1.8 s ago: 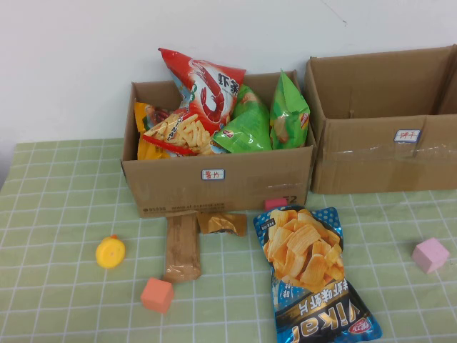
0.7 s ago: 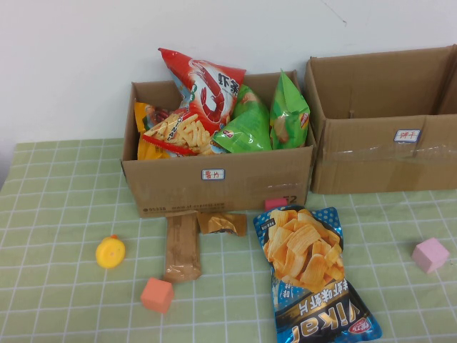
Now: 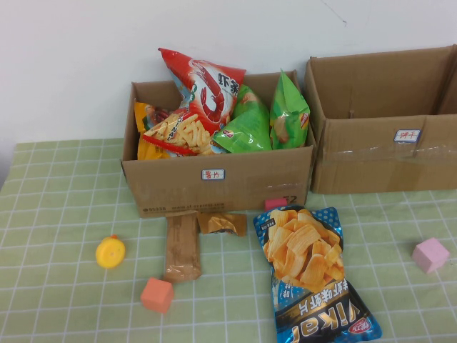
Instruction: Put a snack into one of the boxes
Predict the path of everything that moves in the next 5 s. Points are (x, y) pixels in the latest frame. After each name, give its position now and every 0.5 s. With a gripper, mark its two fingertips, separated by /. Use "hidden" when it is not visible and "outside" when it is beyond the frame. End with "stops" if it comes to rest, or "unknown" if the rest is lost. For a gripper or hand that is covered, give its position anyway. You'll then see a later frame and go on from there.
long brown snack packet: (182, 246) (182, 246) (182, 246) (182, 246) (182, 246) (182, 246) (183, 246) (205, 236) (254, 213) (312, 163) (371, 63)
small gold snack packet: (222, 224) (222, 224) (222, 224) (222, 224) (222, 224) (222, 224) (223, 224) (227, 226) (236, 232) (242, 237) (242, 237)
orange cube: (157, 295) (157, 295) (157, 295) (157, 295) (157, 295) (157, 295) (157, 295) (155, 299) (151, 309) (147, 317) (147, 317)
robot's left gripper: outside outside (17, 258)/(17, 258) (92, 254)/(92, 254) (167, 252)/(191, 266) (165, 257)/(205, 262) (180, 270)/(217, 268) (185, 267)/(212, 266) (206, 291)/(233, 301) (294, 176)/(325, 192) (371, 81)/(402, 92)

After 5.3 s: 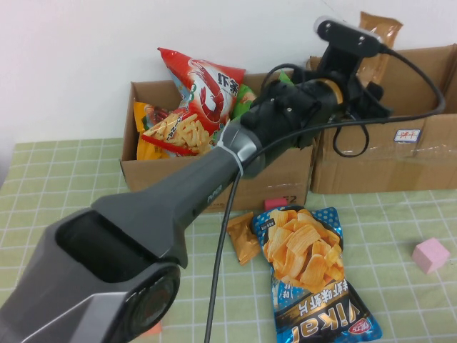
long brown snack packet: (373, 55) hidden (335, 126) stops
small gold snack packet: (242, 237) (242, 237) (242, 237) hidden (242, 237) (242, 237) (242, 237) hidden (228, 247) (259, 161) (321, 63)
blue chip bag: (311, 277) (311, 277) (311, 277) (311, 277) (311, 277) (311, 277) (314, 277) (321, 279) stops
robot's left gripper: (364, 81)/(393, 88) (325, 71)/(362, 86) (296, 129)/(297, 129) (272, 251)/(272, 251) (244, 301)/(244, 301) (239, 269)/(283, 292) (234, 238)/(270, 256) (251, 238)/(282, 258) (258, 249)/(264, 253) (284, 145)/(292, 147) (341, 52)/(349, 52)

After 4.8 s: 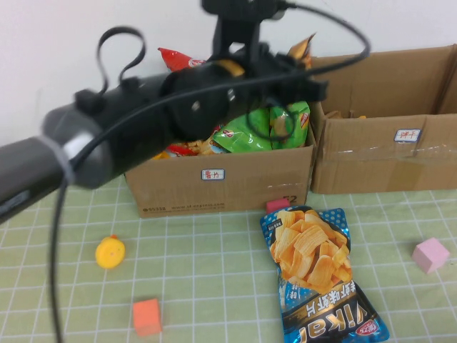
small gold snack packet: (296, 61) (358, 66) hidden hidden (346, 119) stops
robot's left gripper: (304, 64)/(312, 64) (368, 67)/(379, 68) (352, 91)/(386, 96) (354, 171)/(354, 171) (339, 258)/(339, 258) (305, 273)/(305, 273) (267, 264)/(267, 265) (301, 282)/(310, 288) (322, 257)/(361, 285) (336, 259)/(381, 286) (335, 267)/(380, 293)

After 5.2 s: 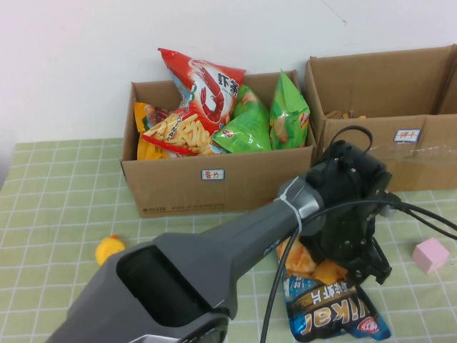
blue chip bag: (325, 274) (334, 256) (353, 168) (243, 68) (241, 82) stops
red shrimp cracker bag: (197, 104) (197, 104) (197, 104) (197, 104) (188, 109) stops
robot's left gripper: (340, 274)/(373, 293) (370, 271)/(371, 271) (401, 170)/(402, 170) (269, 46)/(269, 47) (265, 83)/(269, 86) (255, 25)/(284, 49) (264, 58)/(264, 58) (146, 163)/(146, 163) (33, 240)/(33, 240) (8, 258)/(8, 258) outside

